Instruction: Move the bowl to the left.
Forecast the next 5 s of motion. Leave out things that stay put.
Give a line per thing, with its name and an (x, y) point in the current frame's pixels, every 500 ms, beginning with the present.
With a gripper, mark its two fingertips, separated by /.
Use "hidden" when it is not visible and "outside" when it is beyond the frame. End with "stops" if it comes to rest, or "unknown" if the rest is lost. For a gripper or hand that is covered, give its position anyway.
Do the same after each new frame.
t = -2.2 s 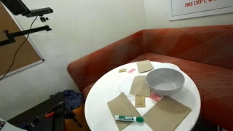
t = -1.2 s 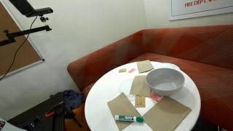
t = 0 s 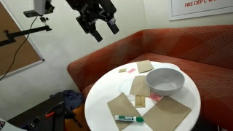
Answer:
gripper: (116, 32)/(101, 40) (129, 42)/(113, 49) (135, 56)/(120, 60) (139, 64)/(124, 67) (148, 69)/(133, 73) (154, 74)/(139, 77) (155, 76)/(140, 79) (154, 80)/(139, 82) (152, 84)/(145, 84) (151, 83)/(150, 83) (151, 82)/(151, 82)

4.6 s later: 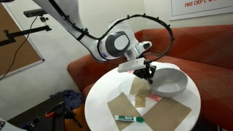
gray bowl: (168, 82) (166, 79) (163, 76) (148, 73) (133, 70) (122, 71) (113, 72) (109, 72) (108, 73) (109, 74) (110, 75)
gripper: (151, 83)/(151, 83) (151, 82)/(151, 82) (148, 77)/(148, 77) (135, 74)/(135, 74) (122, 72)/(121, 72) (110, 72)/(110, 73) (105, 73)/(104, 74) (101, 73)/(101, 74) (101, 75)/(100, 75) (103, 74)/(99, 75) (104, 71)/(96, 74)

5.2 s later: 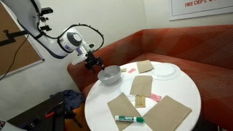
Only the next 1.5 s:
gripper: (104, 69)/(96, 73) (100, 65)/(92, 68) (95, 63)/(88, 65) (93, 62)/(87, 64)

